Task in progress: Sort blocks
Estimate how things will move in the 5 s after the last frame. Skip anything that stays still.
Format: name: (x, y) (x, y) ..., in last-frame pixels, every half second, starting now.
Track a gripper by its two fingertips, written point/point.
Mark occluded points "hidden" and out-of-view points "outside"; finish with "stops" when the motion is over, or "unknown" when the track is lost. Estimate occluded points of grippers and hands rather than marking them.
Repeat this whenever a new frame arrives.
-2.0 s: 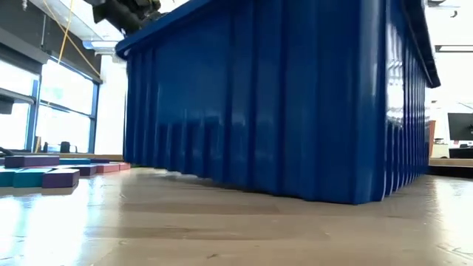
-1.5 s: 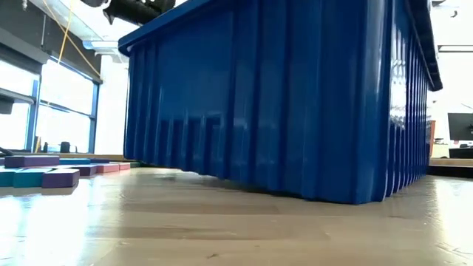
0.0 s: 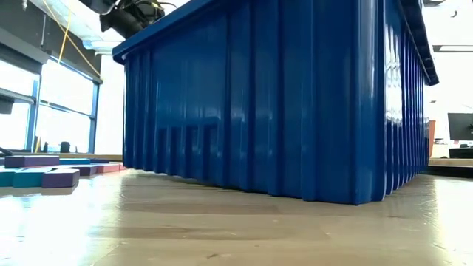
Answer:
large blue plastic bin: (281, 94) (291, 94) (301, 94) (305, 95) stops
black robot gripper: (171, 67)/(183, 58) (170, 60)/(183, 50) (169, 52)/(183, 42) (169, 49)/(183, 39) (170, 47)/(184, 38) (171, 47)/(185, 37) (173, 49)/(187, 39) (179, 50)/(193, 40) (181, 48)/(195, 39) (184, 48)/(198, 38) (186, 48)/(200, 38)

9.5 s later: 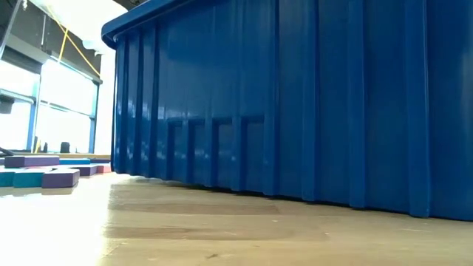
large blue plastic bin: (305, 95) (303, 95) (300, 96) (293, 96) (282, 97) stops
black robot gripper: (178, 51)/(192, 41) (174, 53)/(188, 43) (170, 54)/(184, 45) (164, 56)/(178, 47) stops

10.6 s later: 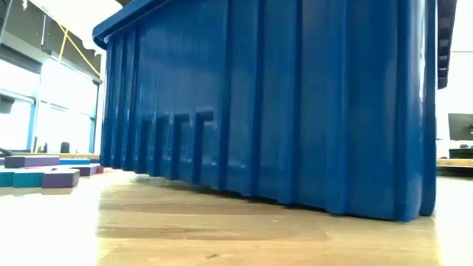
large blue plastic bin: (277, 95) (276, 95) (275, 96) (288, 95) (301, 93) (314, 92) (316, 92) (317, 92) (317, 92) (319, 89) (338, 85)
black robot gripper: (160, 50)/(174, 40) (158, 51)/(172, 41) (157, 54)/(171, 44) (163, 47)/(178, 37) (170, 40)/(185, 31) (177, 33)/(192, 24) (178, 33)/(193, 23) (179, 32)/(194, 22) (179, 31)/(194, 22) (181, 27)/(197, 18) outside

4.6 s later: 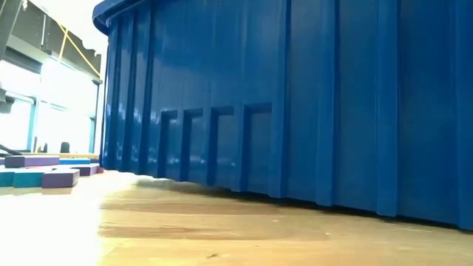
large blue plastic bin: (319, 89) (343, 84) (352, 82) (352, 82) (356, 81) (364, 80) (366, 80) (371, 79) (396, 74) (429, 68) (429, 68)

